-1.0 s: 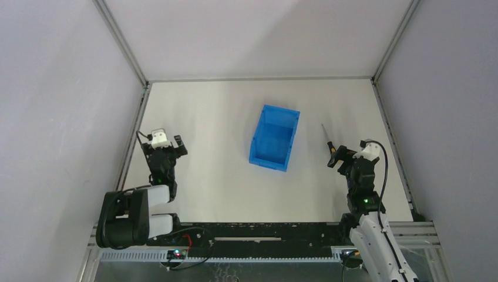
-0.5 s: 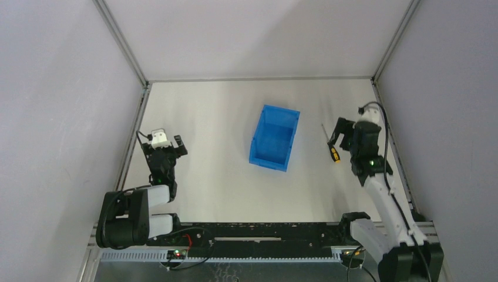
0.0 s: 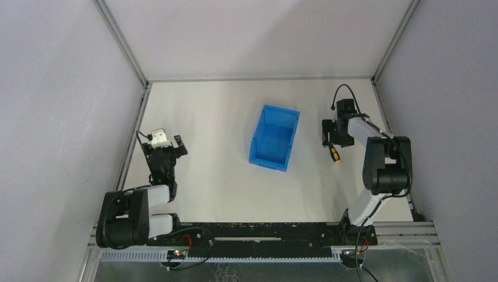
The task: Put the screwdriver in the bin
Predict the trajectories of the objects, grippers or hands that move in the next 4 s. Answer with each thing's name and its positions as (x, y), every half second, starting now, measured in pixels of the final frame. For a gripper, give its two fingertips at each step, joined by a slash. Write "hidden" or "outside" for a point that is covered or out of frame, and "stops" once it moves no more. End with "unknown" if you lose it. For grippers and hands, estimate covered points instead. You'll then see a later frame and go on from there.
screwdriver with black and yellow handle: (330, 144) (331, 141) (334, 108) (288, 114) (275, 140) (273, 146) stops
right gripper: (324, 145)/(340, 145) (329, 144)/(333, 144) (331, 113)/(336, 114) (285, 117)/(291, 117) (273, 140)/(278, 139) (269, 146)/(276, 145) (266, 144)/(282, 142) (291, 131)/(305, 132) (323, 132)/(338, 134)

